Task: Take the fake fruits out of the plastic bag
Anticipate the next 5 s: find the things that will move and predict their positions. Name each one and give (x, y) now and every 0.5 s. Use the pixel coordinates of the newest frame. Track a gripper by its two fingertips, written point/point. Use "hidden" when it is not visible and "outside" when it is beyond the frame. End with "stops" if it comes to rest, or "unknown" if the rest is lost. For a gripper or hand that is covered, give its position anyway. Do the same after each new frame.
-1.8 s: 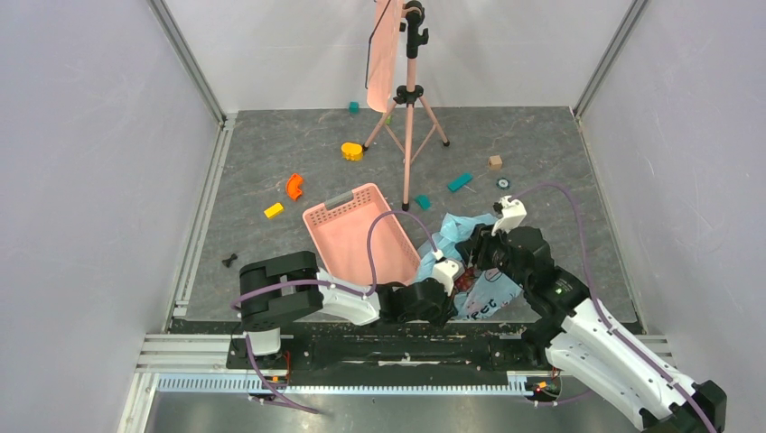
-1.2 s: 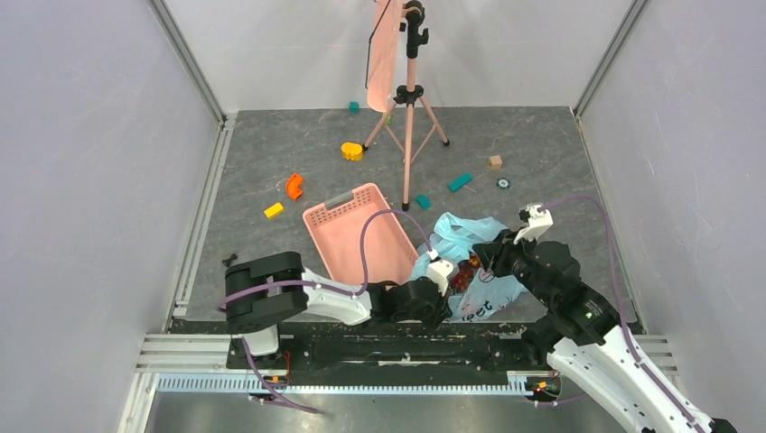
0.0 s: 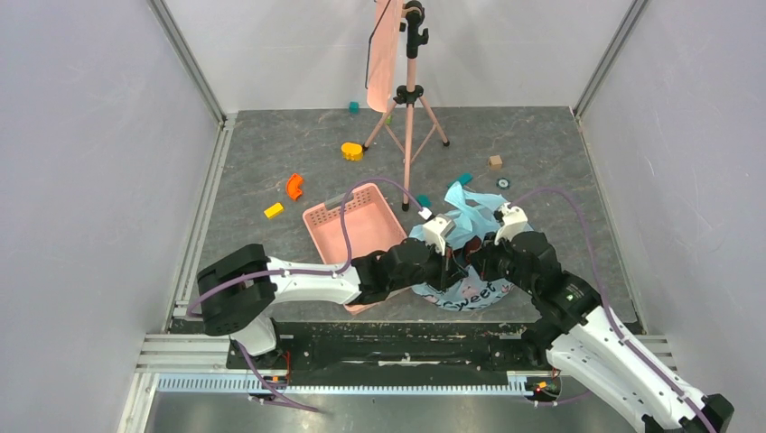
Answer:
light blue plastic bag: (469, 254) (475, 255) (474, 261) (473, 268) (474, 267) (477, 265) (492, 266) (503, 266) stops
dark red fake fruit: (472, 251) hidden (473, 260) hidden (473, 262) (470, 265) (479, 265) (489, 264) stops
robot's left gripper: (467, 272)/(467, 272) (467, 279)/(467, 279) (465, 277)/(465, 277) (458, 281)/(458, 281) (460, 283)/(460, 283) (460, 283)/(460, 283) (461, 282)/(461, 282) (452, 287)/(452, 287) (452, 272)/(452, 272) (482, 232)/(483, 232) (481, 261)/(481, 261)
robot's right gripper: (466, 257)/(466, 257) (465, 262)/(465, 262) (503, 271)/(504, 271) (518, 288)/(524, 288) (492, 260)/(497, 260) (465, 264)/(465, 264) (499, 253)/(516, 256) (526, 254)/(539, 260) (503, 254)/(506, 255) (496, 252)/(498, 253) (498, 256)/(500, 257)

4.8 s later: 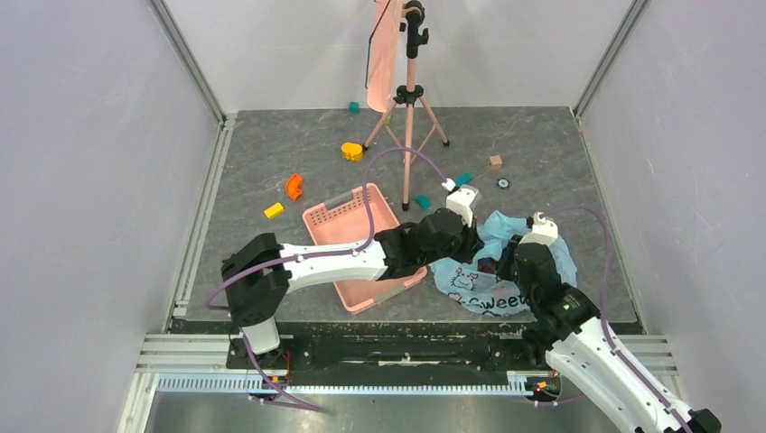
robot's left gripper: (482, 243)/(483, 243) (472, 277)/(472, 277) (463, 283)/(463, 283) (487, 260)/(487, 260) (476, 277)/(476, 277) (474, 277)/(474, 277) (468, 281)/(468, 281) stops
robot's right gripper: (496, 253)/(498, 254) (499, 257)/(500, 257) (501, 249)/(506, 250) (500, 250)/(515, 253) (496, 251)/(527, 259) (494, 245)/(523, 252) (500, 246)/(514, 249) (498, 246)/(509, 248) (491, 251)/(514, 255) (488, 242)/(520, 247) (488, 234)/(522, 240)

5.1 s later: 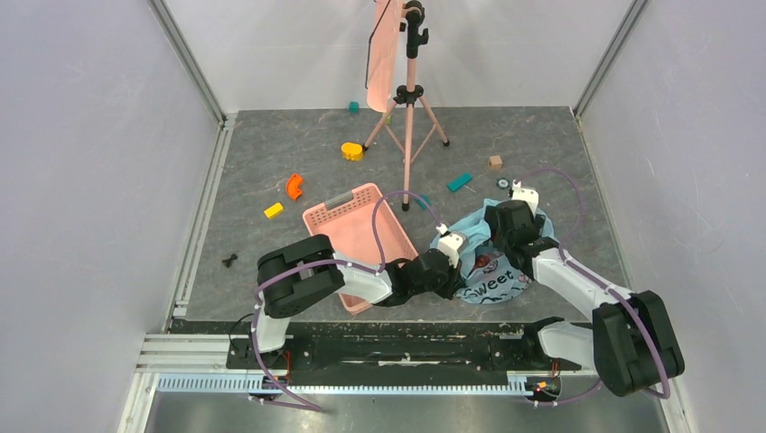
robot's left gripper: (464, 283)/(464, 283) (464, 283)/(464, 283) (463, 283)/(463, 283) (461, 283)/(461, 283) (461, 284)/(461, 284) (461, 283)/(461, 283) (461, 283)/(461, 283) (455, 274)/(455, 274) (440, 234)/(453, 240) (432, 229)/(448, 235) (439, 244)/(450, 248)
robot's right gripper: (489, 233)/(521, 239) (495, 225)/(514, 228) (488, 237)/(502, 238) (481, 248)/(486, 248) (479, 225)/(491, 225) (490, 214)/(513, 217) (499, 215)/(530, 222) (485, 196)/(517, 197) (515, 181)/(554, 189) (522, 213)/(561, 218) (519, 229)/(554, 234)

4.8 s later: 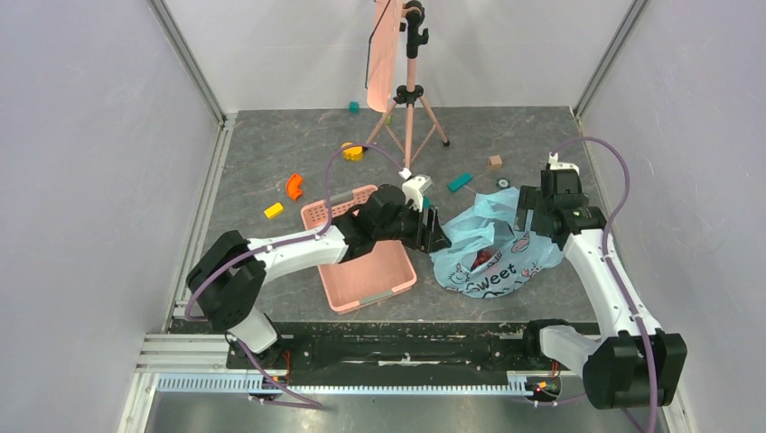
light blue plastic bag: (494, 245) (492, 240) (480, 222) (465, 225) (468, 227) (468, 228) (465, 229) (465, 233) (467, 238) stops
dark red fake fruit: (485, 257) (487, 252) hidden hidden hidden hidden hidden hidden (474, 238) stops
robot's left gripper: (434, 237)/(450, 244) (447, 244)/(447, 244) (421, 174)/(421, 174) (412, 234)/(412, 234) (416, 230)/(416, 230) (419, 228)/(419, 228) (419, 228)/(419, 228) (403, 229)/(403, 229) (390, 231)/(405, 238) (445, 219)/(449, 223) (471, 247)/(471, 247)
robot's right gripper: (525, 224)/(563, 229) (526, 222)/(527, 222) (529, 175)/(529, 175) (517, 209)/(546, 217) (503, 179)/(509, 178) (456, 201)/(460, 201) (456, 201)/(459, 201) (516, 246)/(522, 247) (501, 236)/(508, 237) (493, 232)/(497, 232) (491, 231)/(495, 231)

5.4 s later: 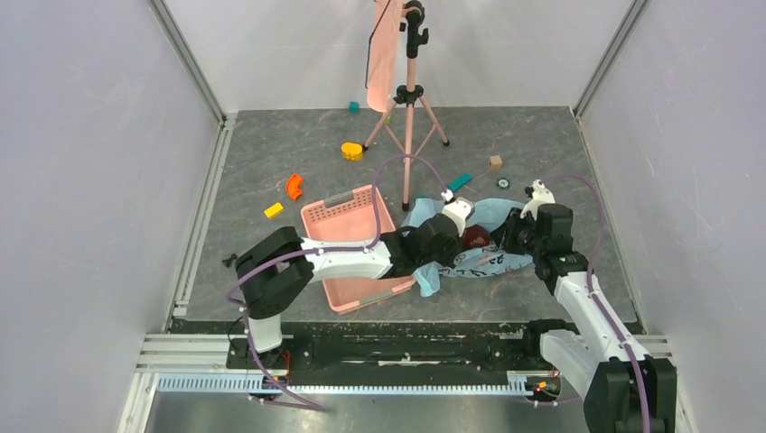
dark red fake fruit: (475, 238) (476, 244) (475, 245) (475, 245) hidden hidden (439, 232) (372, 247) (352, 264) stops
robot's left gripper: (460, 249)/(460, 249) (451, 273)/(451, 273) (452, 273)/(452, 273) (453, 273)/(453, 273) (452, 268)/(456, 270) (453, 241)/(462, 247) (374, 228)/(387, 235) (329, 242)/(343, 246) (313, 246)/(327, 250) stops
robot's right gripper: (491, 233)/(496, 234) (487, 238)/(504, 240) (463, 244)/(490, 240) (456, 243)/(485, 238) (462, 237)/(487, 233) (462, 228)/(487, 223) (431, 240)/(448, 226) (363, 257)/(382, 238) (340, 272)/(359, 256) (339, 279)/(359, 263) (329, 274)/(352, 254)

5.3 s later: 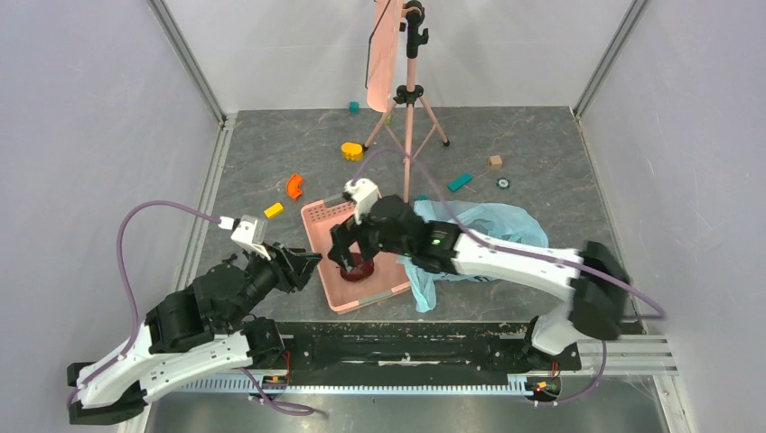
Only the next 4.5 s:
robot's left gripper: (307, 249)/(321, 253) (336, 247)/(359, 255) (383, 236)/(413, 248) (408, 244)/(426, 252) (419, 240)/(426, 243) (421, 237)/(428, 240) (403, 213)/(429, 222) (427, 179)/(447, 182) (437, 179)/(457, 180) (432, 201)/(447, 202)
robot's right gripper: (330, 254)/(356, 231) (420, 251)/(451, 235) (452, 249)/(485, 246) (451, 239)/(481, 238) (449, 229)/(478, 229) (441, 221)/(471, 220) stops

